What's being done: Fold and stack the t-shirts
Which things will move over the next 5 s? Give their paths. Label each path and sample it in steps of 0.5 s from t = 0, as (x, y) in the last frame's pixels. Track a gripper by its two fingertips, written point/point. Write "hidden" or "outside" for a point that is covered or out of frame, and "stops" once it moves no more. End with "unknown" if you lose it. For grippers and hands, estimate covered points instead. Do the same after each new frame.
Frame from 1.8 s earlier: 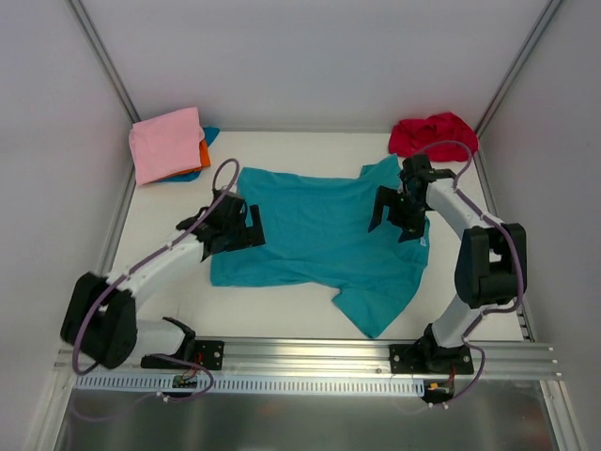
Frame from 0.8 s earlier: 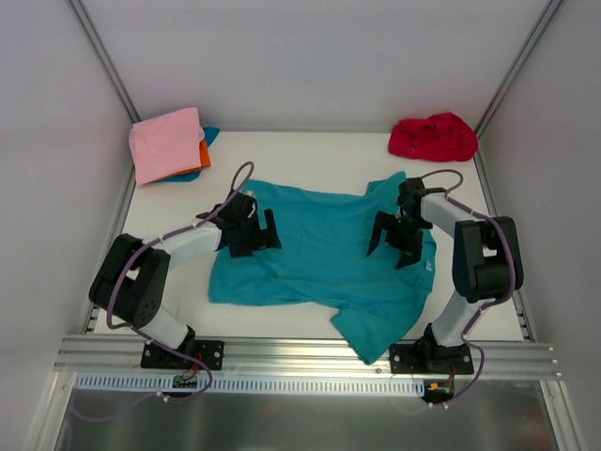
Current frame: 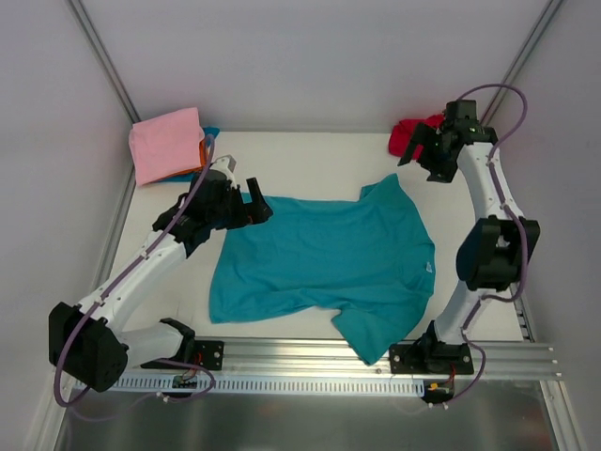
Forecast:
teal t-shirt: (329, 262) (329, 262) (329, 262) (328, 263) (328, 264) (328, 265) (328, 265) (328, 265) (328, 265) (328, 261) (329, 249)
robot's left gripper: (241, 217)/(272, 211) (235, 231)/(263, 230) (235, 237)/(263, 235) (236, 237)/(263, 235) (227, 235)/(257, 231) (222, 208)/(250, 201) (221, 189)/(246, 183) (227, 199)/(249, 191) (233, 196)/(251, 188) (244, 198)/(245, 197) (241, 184)/(242, 183)
robot's right gripper: (401, 166)/(428, 179) (389, 168)/(409, 184) (387, 171)/(405, 186) (389, 180)/(395, 185) (392, 188)/(392, 188) (393, 196)/(393, 196) (394, 193)/(394, 193) (394, 193)/(394, 193) (394, 193)/(394, 193) (394, 192)/(394, 192) (403, 159)/(403, 159)

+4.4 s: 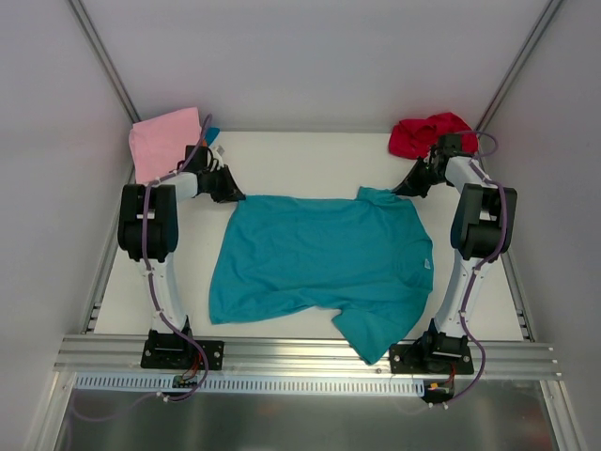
teal t-shirt: (328, 265) (329, 252) (329, 247) (328, 252) (327, 256) (325, 258) (325, 259) (324, 261) stops
robot's left gripper: (244, 198)/(245, 197) (243, 191)/(243, 191) (239, 173)/(240, 173) (237, 185)/(238, 185) (236, 182)/(237, 182) (235, 182)/(236, 182) (240, 193)/(241, 193) (241, 211)/(242, 210) (224, 236)/(235, 234) (216, 235)/(245, 227) (224, 230)/(247, 222)
robot's right gripper: (394, 193)/(394, 193) (400, 170)/(400, 170) (406, 167)/(406, 167) (409, 178)/(409, 178) (403, 217)/(403, 217) (393, 226)/(411, 240) (385, 212)/(403, 225) (385, 213)/(403, 226) (385, 214)/(404, 227) stops

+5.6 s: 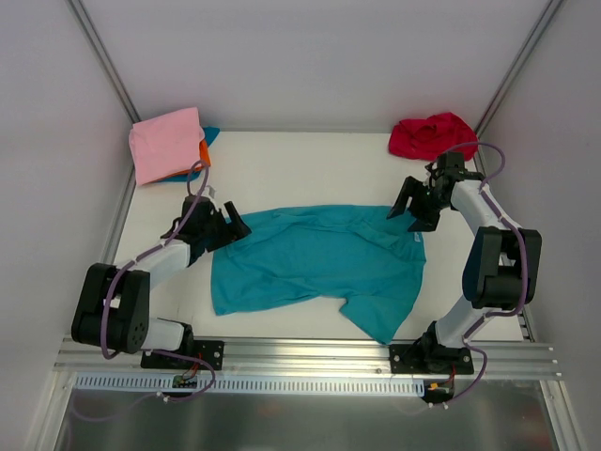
robot's left gripper: (228, 239)/(249, 230) (224, 243)/(245, 234) (240, 235)/(241, 234) (240, 225)/(241, 225) (231, 221)/(231, 221) (238, 228)/(239, 228) (227, 253)/(236, 251) (209, 245)/(239, 237) (215, 240)/(244, 232) (218, 240)/(246, 232) (216, 232)/(244, 224)

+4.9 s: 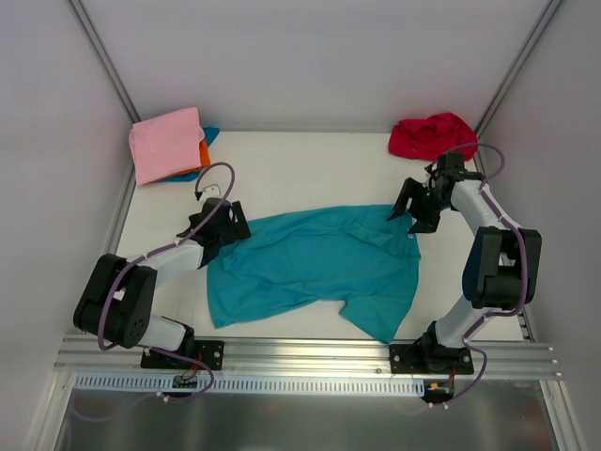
teal t-shirt: (319, 267) (319, 267) (319, 267) (319, 267) (317, 265) (314, 262) (307, 259) (307, 259) (306, 260) (298, 263) (295, 265)
robot's left gripper: (216, 235)/(244, 227) (216, 233)/(244, 226) (215, 234)/(243, 226) (220, 230)/(241, 224) (230, 225)/(230, 225) (219, 207)/(220, 206) (198, 206)/(225, 193) (210, 216)/(236, 202) (217, 223)/(241, 212) (217, 231)/(243, 220) (218, 232)/(243, 221)
robot's right gripper: (389, 219)/(409, 230) (389, 219)/(409, 231) (388, 220)/(409, 231) (388, 220)/(408, 231) (388, 220)/(408, 231) (388, 220)/(408, 231) (387, 221)/(407, 232) (371, 217)/(389, 228) (357, 216)/(375, 226) (344, 226)/(362, 235) (343, 238)/(363, 246)

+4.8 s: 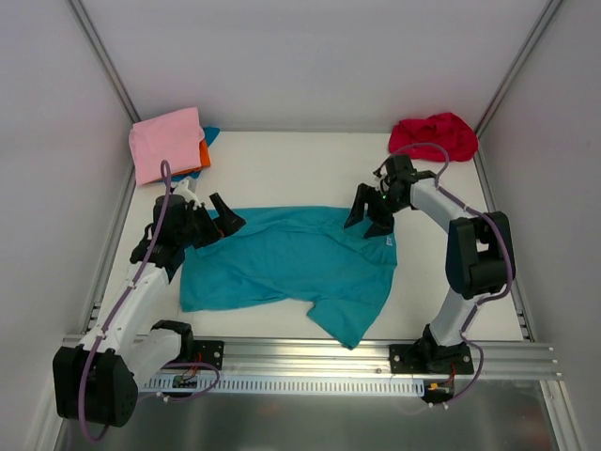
robot's left gripper: (218, 231)/(243, 220) (217, 233)/(243, 223) (217, 234)/(242, 224) (217, 235)/(243, 225) (217, 236)/(243, 226) (217, 236)/(243, 226) (218, 237)/(243, 227) (218, 237)/(244, 227) (217, 236)/(243, 226) (218, 237)/(243, 231) (219, 241)/(244, 235)
robot's right gripper: (345, 227)/(364, 235) (349, 239)/(369, 247) (360, 238)/(377, 246) (359, 239)/(372, 244) (362, 234)/(366, 236) (363, 237)/(363, 237) (349, 239)/(349, 239) (338, 268)/(364, 273) (332, 235)/(358, 239) (326, 237)/(352, 242) (323, 237)/(332, 239)

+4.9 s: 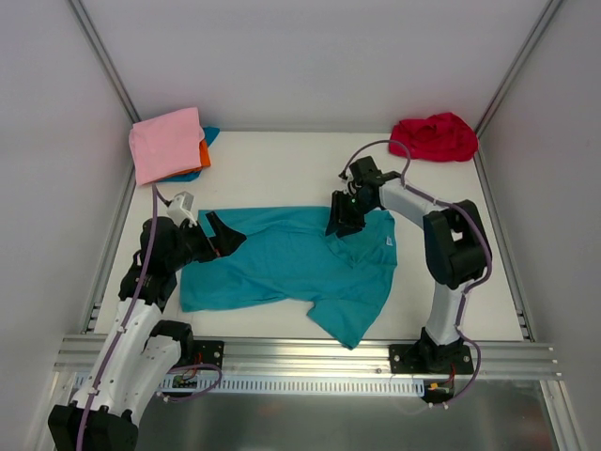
teal t-shirt: (295, 265) (295, 265) (295, 265) (294, 264) (297, 259) (318, 243) (332, 240) stops
robot's left gripper: (219, 241)/(244, 235) (219, 241)/(244, 235) (219, 242)/(244, 236) (219, 244)/(243, 238) (218, 248)/(242, 242) (215, 252)/(241, 247) (214, 242)/(240, 234) (230, 214)/(253, 205) (234, 209)/(257, 200) (230, 214)/(254, 205) (231, 214)/(254, 205)
robot's right gripper: (327, 234)/(336, 236) (309, 246)/(323, 248) (326, 245)/(344, 247) (339, 243)/(358, 247) (341, 229)/(359, 235) (363, 207)/(380, 216) (375, 203)/(394, 215) (370, 211)/(392, 222) (371, 220)/(393, 230) stops

